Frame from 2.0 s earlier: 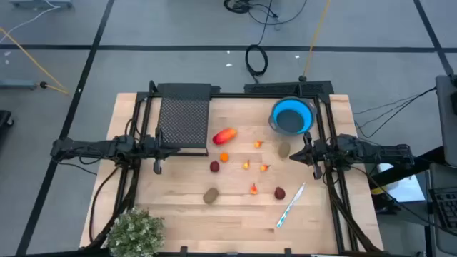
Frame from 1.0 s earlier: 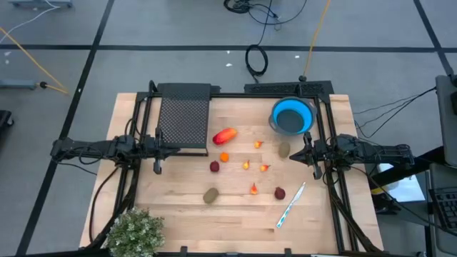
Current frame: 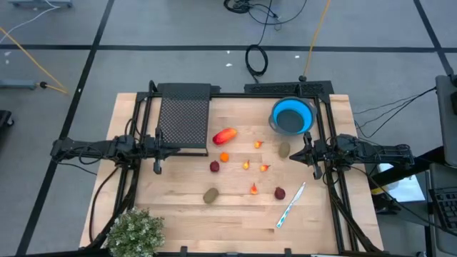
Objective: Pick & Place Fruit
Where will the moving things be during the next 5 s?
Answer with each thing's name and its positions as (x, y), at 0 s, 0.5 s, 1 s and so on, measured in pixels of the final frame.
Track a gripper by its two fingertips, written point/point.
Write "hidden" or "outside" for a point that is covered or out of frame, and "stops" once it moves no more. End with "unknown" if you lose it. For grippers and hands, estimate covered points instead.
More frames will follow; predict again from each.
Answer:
robot's right gripper: (290, 158)/(290, 158) (290, 155)/(290, 155) (296, 147)/(296, 147) (292, 131)/(292, 131) (287, 122)/(287, 122) (292, 117)/(292, 117) (313, 126)/(313, 126) (313, 121)/(317, 120) (308, 124)/(320, 123) (307, 123)/(318, 124) (302, 126)/(309, 128)

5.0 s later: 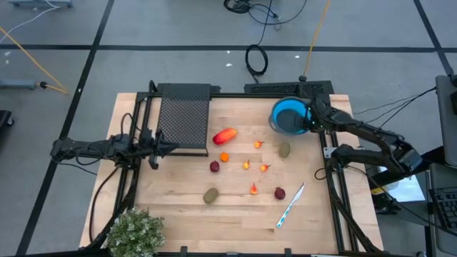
blue and gray colander: (291, 116) (288, 119) (286, 113) (283, 109) (278, 111) (282, 123) (294, 134) (287, 126) (264, 116) (254, 109) (253, 101)
robot's left gripper: (179, 147)/(179, 147) (177, 145)/(177, 145) (177, 144)/(177, 145) (174, 141)/(174, 142) (172, 139)/(172, 139) (172, 139)/(172, 139) (172, 139)/(172, 139) (172, 131)/(171, 131) (168, 120)/(168, 123) (184, 114)/(186, 119) (201, 106)/(206, 111)
robot's right gripper: (302, 126)/(309, 128) (301, 124)/(302, 124) (298, 117)/(298, 117) (291, 105)/(291, 105) (284, 103)/(284, 103) (283, 102)/(283, 102) (294, 109)/(294, 109) (285, 102)/(285, 102) (269, 104)/(269, 104) (264, 99)/(264, 99) (270, 88)/(270, 88)

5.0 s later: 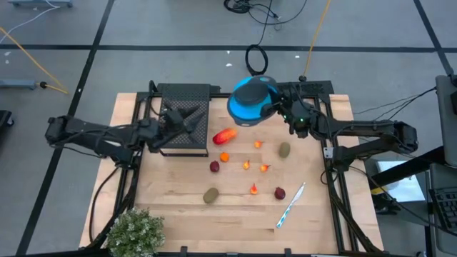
blue and gray colander: (253, 101) (252, 101) (252, 101) (252, 101) (247, 100) (228, 86) (210, 78) (205, 89) (203, 94) (197, 92) (190, 91)
robot's left gripper: (201, 106)/(206, 111) (214, 95)/(224, 105) (230, 94)/(240, 105) (232, 96)/(235, 99) (229, 95)/(229, 95) (209, 82)/(209, 82) (182, 71)/(182, 71) (180, 83)/(180, 83) (184, 87)/(184, 87) (179, 89)/(179, 89) (172, 91)/(172, 91)
robot's right gripper: (270, 88)/(270, 88) (270, 87)/(270, 87) (270, 87)/(270, 87) (269, 88)/(269, 88) (262, 92)/(265, 91) (259, 96)/(267, 91) (263, 103)/(268, 98) (271, 116)/(271, 116) (279, 131)/(279, 131) (287, 131)/(287, 131) (288, 132)/(288, 132)

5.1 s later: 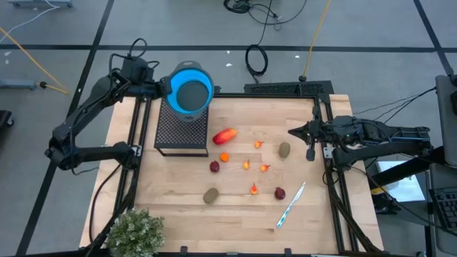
robot's left gripper: (171, 92)/(171, 92) (170, 87)/(170, 87) (166, 87)/(166, 87) (169, 88)/(169, 88) (169, 90)/(169, 90) (167, 91)/(168, 91) (166, 92)/(171, 92) (160, 89)/(170, 90) (154, 83)/(161, 83) (149, 81)/(149, 81) (140, 86)/(140, 86)

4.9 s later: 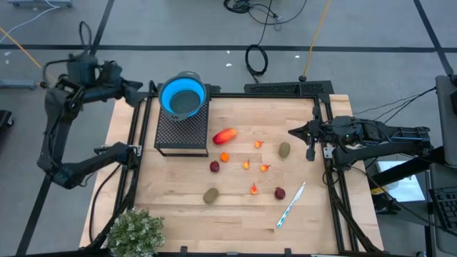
robot's left gripper: (142, 84)/(142, 84) (137, 94)/(137, 94) (139, 111)/(139, 112) (144, 113)/(144, 113) (147, 108)/(147, 108) (146, 106)/(146, 106) (146, 106)/(146, 106) (146, 106)/(146, 106) (146, 105)/(146, 106) (143, 115)/(143, 116) (147, 118)/(147, 119)
robot's right gripper: (288, 132)/(288, 132) (288, 132)/(288, 132) (288, 132)/(288, 132) (288, 132)/(288, 132) (289, 133)/(289, 133) (289, 134)/(289, 133) (287, 131)/(287, 131) (282, 126)/(282, 126) (280, 126)/(280, 126) (271, 122)/(271, 122) (269, 109)/(269, 109)

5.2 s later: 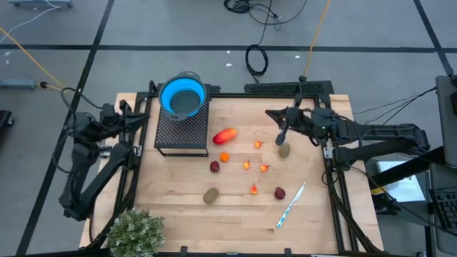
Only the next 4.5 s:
robot's left gripper: (150, 115)/(150, 115) (151, 113)/(150, 114) (167, 111)/(166, 112) (164, 119)/(164, 120) (171, 124)/(172, 125) (167, 128)/(167, 130) (161, 129)/(161, 130) stops
robot's right gripper: (265, 111)/(265, 111) (258, 113)/(258, 113) (245, 121)/(245, 121) (238, 128)/(238, 127) (235, 124)/(235, 117) (227, 136)/(227, 124) (224, 139)/(222, 125) (226, 137)/(225, 124) (228, 139)/(229, 127) (227, 141)/(228, 128)

